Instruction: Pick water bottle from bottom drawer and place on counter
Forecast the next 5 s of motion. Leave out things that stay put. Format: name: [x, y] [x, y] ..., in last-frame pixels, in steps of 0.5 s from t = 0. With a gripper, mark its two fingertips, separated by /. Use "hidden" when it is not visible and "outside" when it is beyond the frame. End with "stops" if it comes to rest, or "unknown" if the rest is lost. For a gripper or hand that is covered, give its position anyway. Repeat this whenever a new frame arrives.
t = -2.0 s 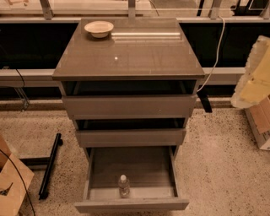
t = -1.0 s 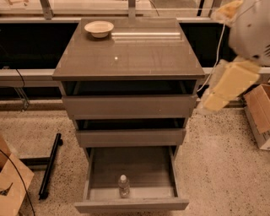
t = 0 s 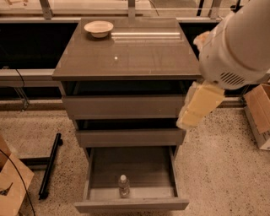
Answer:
robot gripper: [181, 126]/[196, 41] [170, 140]/[184, 73] [165, 147]/[179, 86] [161, 151]/[176, 94] [154, 156]/[169, 107] [149, 159]/[165, 116] [146, 162]/[163, 120] [143, 170]/[160, 133] [143, 178]/[159, 146] [140, 179]/[157, 148] [137, 181]/[153, 153]

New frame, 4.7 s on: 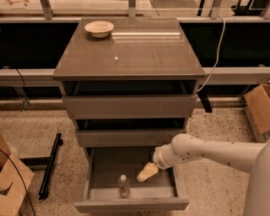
clear plastic water bottle: [124, 186] [124, 186] [124, 186] [124, 186] [124, 186] [122, 186] [122, 185] [127, 181] [137, 175] [147, 170] [155, 152]
robot gripper: [140, 179]/[156, 149] [136, 182]/[152, 155] [131, 185]/[145, 161] [125, 189]/[137, 167] [119, 192]/[129, 173] [114, 192]/[121, 175] [114, 188]/[120, 176] [119, 181]/[123, 171] [129, 174]/[133, 165] [137, 168]/[142, 160] [143, 149]/[149, 140]

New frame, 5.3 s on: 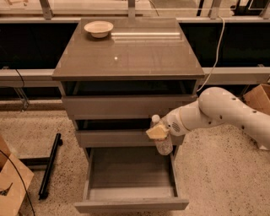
clear plastic water bottle: [161, 135] [162, 129] [164, 123] [165, 91] [165, 74] [165, 65] [162, 44] [159, 31] [158, 28] [158, 34] [157, 38]
robot gripper: [148, 133]/[154, 124] [150, 127]/[156, 117] [153, 121]/[159, 110] [153, 89]/[159, 77] [153, 73]/[160, 60] [153, 64]/[160, 51] [151, 43]/[159, 31] [149, 29]/[157, 17] [148, 26]/[155, 15] [147, 34]/[157, 21] [146, 47]/[159, 25]

